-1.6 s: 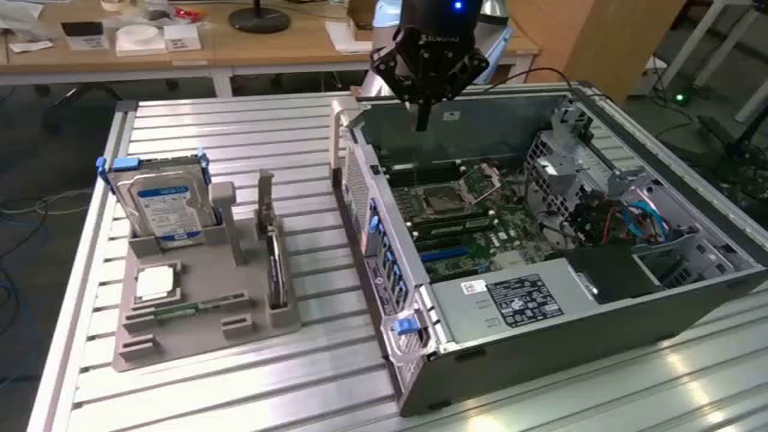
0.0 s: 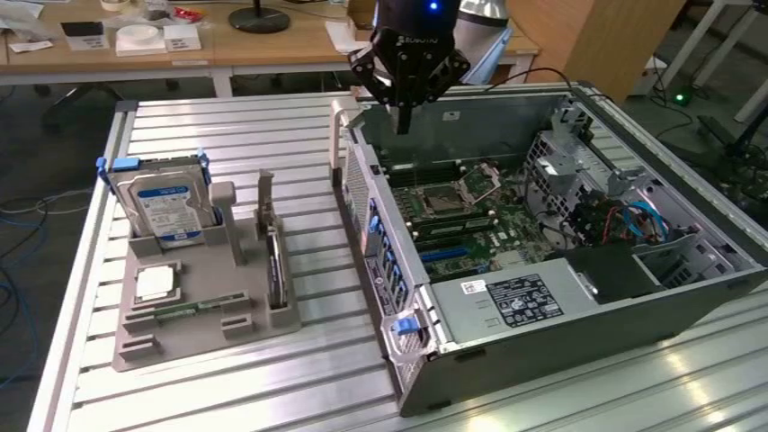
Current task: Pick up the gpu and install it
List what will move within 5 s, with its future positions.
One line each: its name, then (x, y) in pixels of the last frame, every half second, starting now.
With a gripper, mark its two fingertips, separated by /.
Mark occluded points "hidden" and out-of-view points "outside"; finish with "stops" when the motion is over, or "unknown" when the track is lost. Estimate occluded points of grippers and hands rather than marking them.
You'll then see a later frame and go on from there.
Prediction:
gripper: (401, 130)/(400, 130) (392, 132)/(391, 132) (379, 134)/(379, 134) (371, 137)/(370, 137) (363, 140)/(362, 140) (351, 144)/(351, 144) (341, 148)/(341, 148) (333, 153)/(332, 153) (319, 157)/(318, 157) (302, 160)/(302, 160) (285, 162)/(284, 162)

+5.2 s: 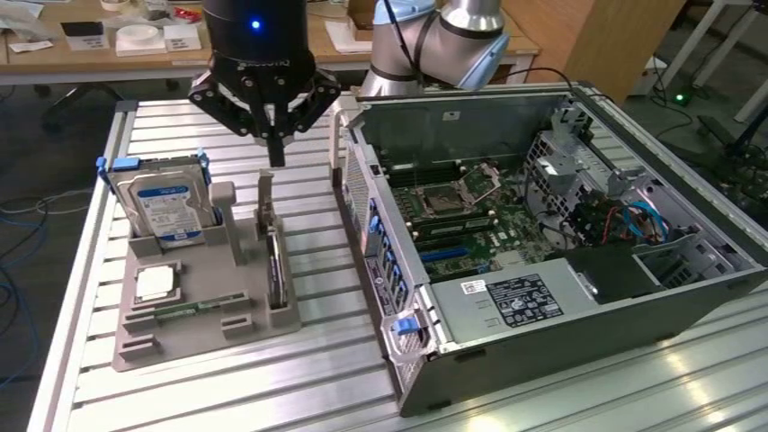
gripper: (279, 162)/(279, 162) (266, 164)/(266, 164) (254, 165)/(253, 166) (246, 166)/(245, 167) (245, 166)/(245, 166) (245, 166)/(245, 166) (248, 166)/(242, 167) (258, 166)/(232, 167) (269, 163)/(220, 166) (272, 165)/(216, 169) (273, 169)/(218, 174)

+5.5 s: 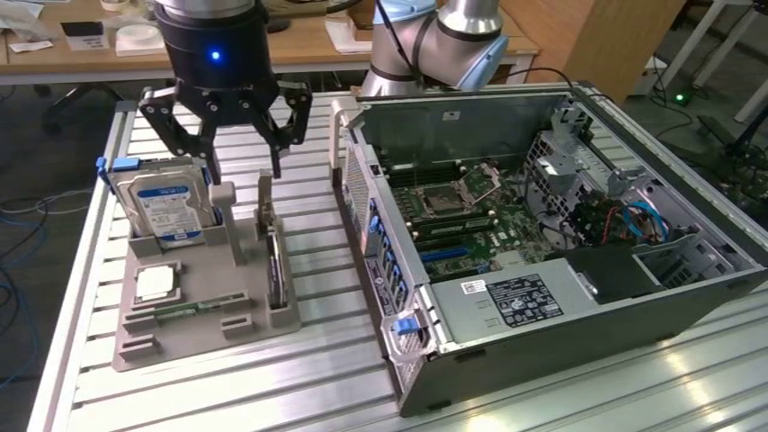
gripper: (274, 174)/(220, 179) (276, 179)/(222, 185) (278, 185)/(226, 191) (280, 193)/(229, 199) (282, 199)/(231, 206) (283, 205)/(233, 212) (284, 210)/(234, 217) (284, 215)/(236, 223) (288, 220)/(240, 227) (291, 224)/(239, 232) (296, 227)/(235, 237)

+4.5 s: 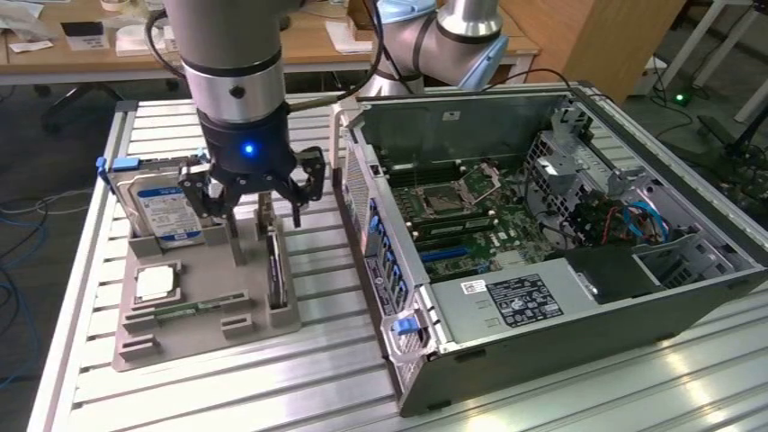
gripper: (291, 224)/(239, 232) (296, 227)/(235, 237) (297, 231)/(236, 241) (297, 236)/(237, 245) (297, 239)/(238, 248) (297, 243)/(239, 252) (298, 247)/(240, 256) (298, 252)/(241, 261) (299, 256)/(242, 265) stops

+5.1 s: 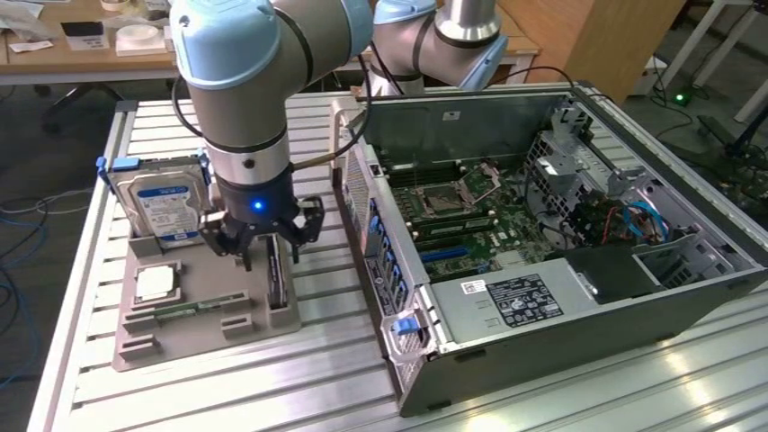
graphics card with metal bracket: (272, 253) (272, 253) (272, 253) (272, 253) (272, 253) (272, 253) (272, 252) (271, 248) (270, 243) (269, 238) (268, 234)
gripper: (296, 259)/(246, 266) (290, 261)/(253, 267) (290, 262)/(254, 268) (290, 263)/(254, 268) (287, 264)/(258, 268) (282, 265)/(263, 268) (280, 266)/(266, 268) (280, 266)/(266, 268) (280, 266)/(265, 268) (278, 258)/(264, 260) (277, 247)/(261, 249)

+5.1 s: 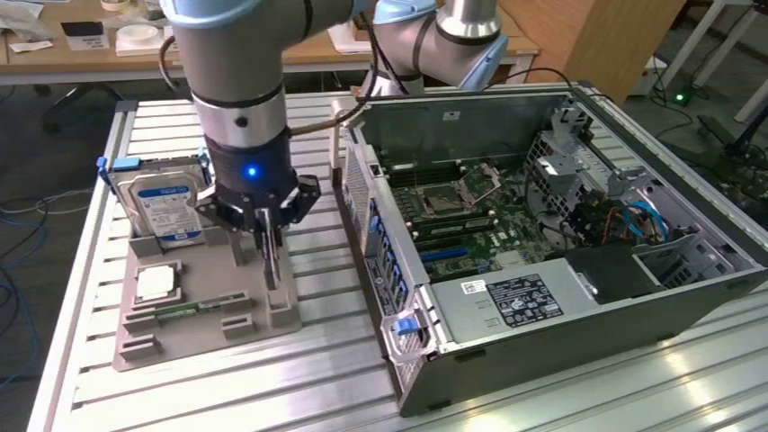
graphics card with metal bracket: (268, 233) (265, 221) (263, 210) (261, 196) (258, 181) (256, 167) (253, 150) (250, 133) (247, 115) (244, 97) (245, 97)
gripper: (276, 245)/(261, 247) (275, 233)/(259, 235) (273, 220)/(257, 222) (271, 207)/(254, 209) (269, 192)/(252, 194) (267, 177)/(249, 179) (265, 164)/(247, 166) (263, 148)/(244, 149) (261, 130)/(241, 131) (259, 113)/(238, 114) (259, 112)/(238, 114)

